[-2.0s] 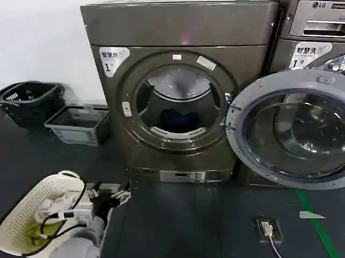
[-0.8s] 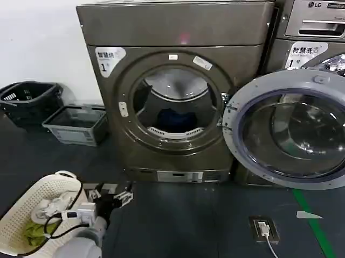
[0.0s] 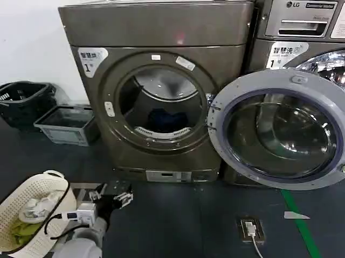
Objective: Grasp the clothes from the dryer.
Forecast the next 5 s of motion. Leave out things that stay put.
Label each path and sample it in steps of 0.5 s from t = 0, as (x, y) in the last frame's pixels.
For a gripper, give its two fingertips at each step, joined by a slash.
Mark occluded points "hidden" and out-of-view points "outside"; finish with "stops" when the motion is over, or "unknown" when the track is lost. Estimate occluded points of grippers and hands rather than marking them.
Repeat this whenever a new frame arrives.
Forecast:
dark blue garment: (167, 120) (161, 120) (156, 120) (157, 122) (157, 124) (156, 128) (154, 132) (153, 135) (153, 140) (154, 144) (152, 148)

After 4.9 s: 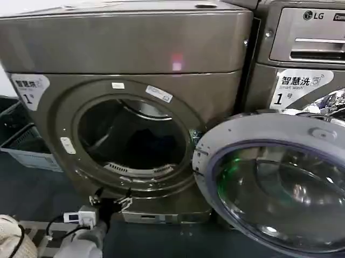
dark blue garment: (152, 147) (150, 153) (150, 158) (149, 164) (147, 173) (146, 178) (145, 181) (144, 183) stops
left gripper: (103, 187)/(130, 188) (103, 188)/(130, 189) (103, 188)/(130, 189) (103, 188)/(130, 189) (104, 188)/(131, 189) (106, 183)/(132, 184) (109, 175)/(133, 175) (112, 168)/(134, 167) (113, 161)/(135, 160) (114, 153)/(136, 154) (115, 146)/(137, 147)

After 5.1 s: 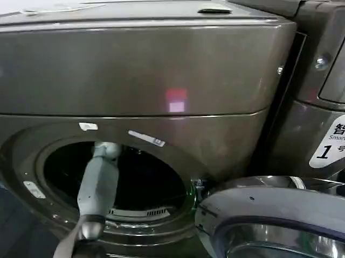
dark blue garment: (144, 183) (144, 183) (144, 183) (144, 183) (144, 183) (144, 183) (143, 182) (142, 180) (141, 177) (140, 174) (138, 174)
left gripper: (115, 147)/(136, 148) (112, 155)/(133, 155) (111, 159)/(132, 161) (115, 168)/(136, 169) (115, 171)/(135, 171) (120, 172)/(132, 172) (125, 171)/(129, 171) (126, 166)/(130, 166) (127, 158)/(132, 158) (129, 152)/(133, 152) (128, 152)/(132, 152)

